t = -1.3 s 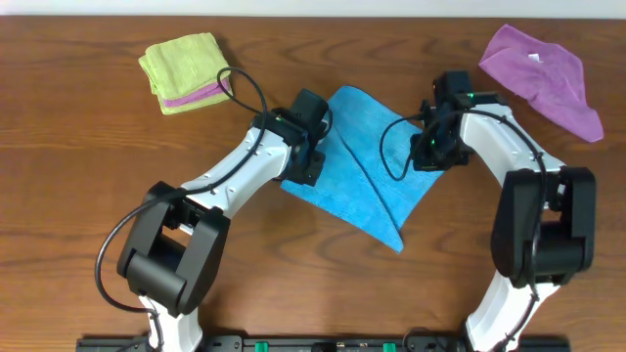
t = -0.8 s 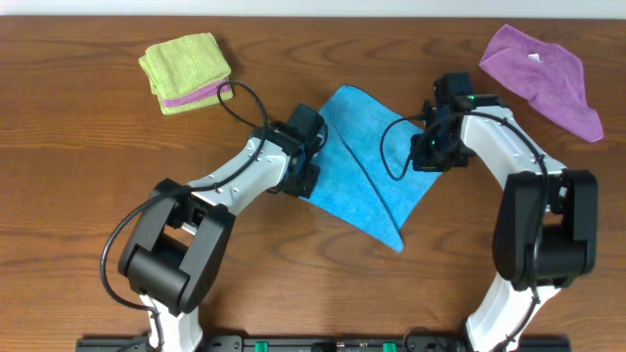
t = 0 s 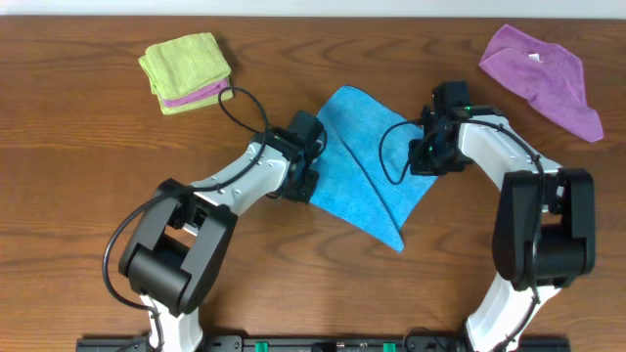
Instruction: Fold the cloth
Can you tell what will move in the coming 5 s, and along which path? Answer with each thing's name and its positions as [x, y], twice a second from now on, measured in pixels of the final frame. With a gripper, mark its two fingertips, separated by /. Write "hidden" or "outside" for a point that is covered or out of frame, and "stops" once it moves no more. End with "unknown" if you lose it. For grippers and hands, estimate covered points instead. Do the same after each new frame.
robot's left gripper: [304, 192]/[305, 192] [317, 205]/[317, 206] [319, 216]/[320, 216] [331, 228]/[332, 228] [331, 227]/[331, 228] [334, 195]/[337, 196] [310, 148]/[345, 161] [293, 152]/[328, 157] [264, 190]/[301, 198] [278, 189]/[310, 190] [282, 189]/[311, 184]
robot's right gripper: [419, 169]/[419, 169] [418, 161]/[418, 161] [418, 149]/[418, 149] [417, 129]/[417, 129] [417, 126]/[422, 126] [416, 102]/[440, 102] [435, 97]/[473, 97] [451, 134]/[509, 131] [427, 187]/[476, 191] [430, 203]/[472, 217] [436, 200]/[470, 216]

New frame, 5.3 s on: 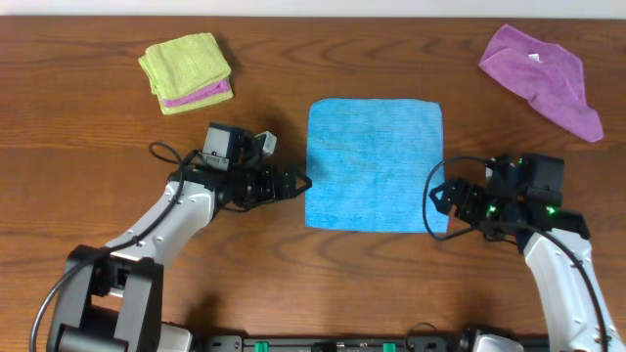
robot's left gripper: [283, 190]/[312, 183] [284, 191]/[312, 179] [290, 194]/[318, 180] [294, 190]/[316, 178] [273, 202]/[294, 197] [278, 203]/[295, 199] [297, 190]/[312, 183] [298, 191]/[312, 182] [298, 192]/[313, 181] [298, 193]/[313, 181] [305, 202]/[319, 191]
robot's right gripper: [431, 192]/[467, 211] [427, 191]/[460, 211] [444, 188]/[473, 207] [436, 191]/[465, 209] [433, 196]/[462, 214] [433, 196]/[458, 210] [444, 192]/[462, 208] [441, 182]/[456, 196] [435, 188]/[445, 204] [435, 192]/[445, 211] [433, 199]/[442, 219]

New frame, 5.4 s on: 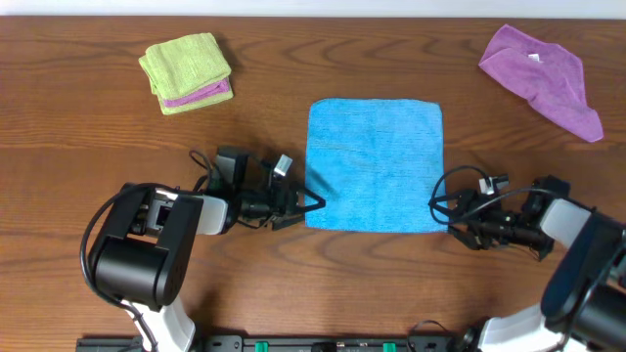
blue cloth: [376, 165] [376, 165] [376, 165] [376, 165] [376, 164] [376, 162] [376, 155] [375, 145] [374, 135] [373, 130] [372, 125]
robot's left gripper: [310, 216]/[322, 207] [313, 214]/[317, 210] [311, 210]/[318, 205] [311, 217]/[321, 211] [317, 216]/[328, 213] [323, 206]/[323, 206] [334, 172]/[334, 172] [328, 164]/[328, 164] [313, 142]/[314, 142] [317, 125]/[317, 125] [318, 105]/[318, 105]
robot's right gripper: [432, 205]/[443, 225] [440, 219]/[445, 225] [431, 212]/[438, 219] [430, 212]/[438, 219] [430, 212]/[438, 219] [436, 218]/[436, 218] [447, 204]/[447, 204] [435, 168]/[435, 168] [438, 159]/[438, 159] [436, 142]/[436, 142] [435, 121]/[435, 121]

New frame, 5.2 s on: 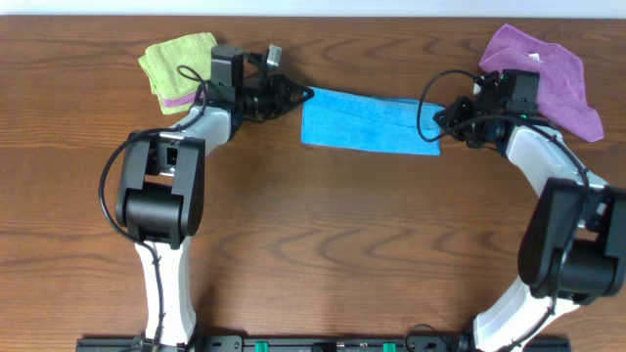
robot's left gripper: [313, 96]/[313, 96] [313, 98]/[313, 97] [314, 86]/[314, 86] [314, 97]/[315, 96] [314, 100]/[314, 100] [306, 105]/[322, 94] [310, 84]/[324, 75] [317, 88]/[333, 80] [307, 104]/[331, 103] [331, 112]/[338, 114] [330, 107]/[331, 107]
robot's right gripper: [436, 116]/[436, 116] [435, 111]/[435, 111] [438, 107]/[438, 107] [437, 119]/[437, 119] [439, 119]/[439, 120] [433, 110]/[454, 127] [431, 108]/[456, 128] [429, 108]/[455, 130] [444, 116]/[471, 143] [442, 119]/[468, 145] [441, 123]/[467, 148]

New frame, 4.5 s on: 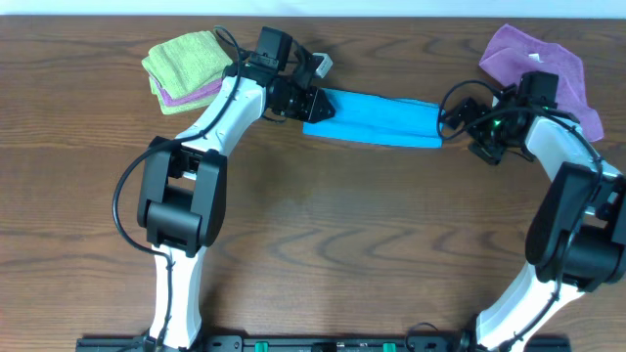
robot's left gripper: [332, 112]/[336, 113] [330, 106]/[330, 106] [320, 97]/[320, 97] [321, 88]/[321, 88] [323, 99]/[323, 100] [330, 113]/[330, 113] [326, 117]/[326, 117] [330, 131]/[331, 132] stops
robot's right gripper: [441, 119]/[468, 145] [441, 123]/[467, 148] [440, 124]/[465, 148] [430, 124]/[455, 146] [429, 123]/[455, 145] [429, 124]/[455, 146] [429, 127]/[455, 148] [439, 123]/[467, 145] [436, 116]/[462, 135] [422, 115]/[443, 135] [415, 121]/[424, 130]

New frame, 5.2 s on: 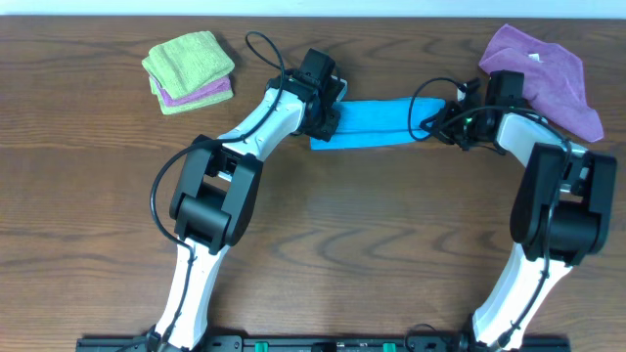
blue cloth: [377, 124] [374, 123] [369, 125] [357, 132] [352, 133] [348, 134] [344, 134] stops
robot's left gripper: [331, 131]/[332, 132] [330, 131]/[331, 131] [331, 135]/[331, 135] [330, 135]/[331, 135] [330, 135]/[331, 135] [324, 103]/[324, 103] [289, 85]/[289, 85] [261, 78]/[262, 78] stops
robot's right gripper: [423, 125]/[423, 125] [412, 129]/[412, 129] [423, 113]/[423, 113] [391, 127]/[391, 127] [375, 135]/[375, 135] [372, 133]/[372, 133] [352, 136]/[352, 136] [339, 136]/[339, 136] [335, 130]/[336, 130] [302, 138]/[337, 134] [319, 107]/[362, 103]

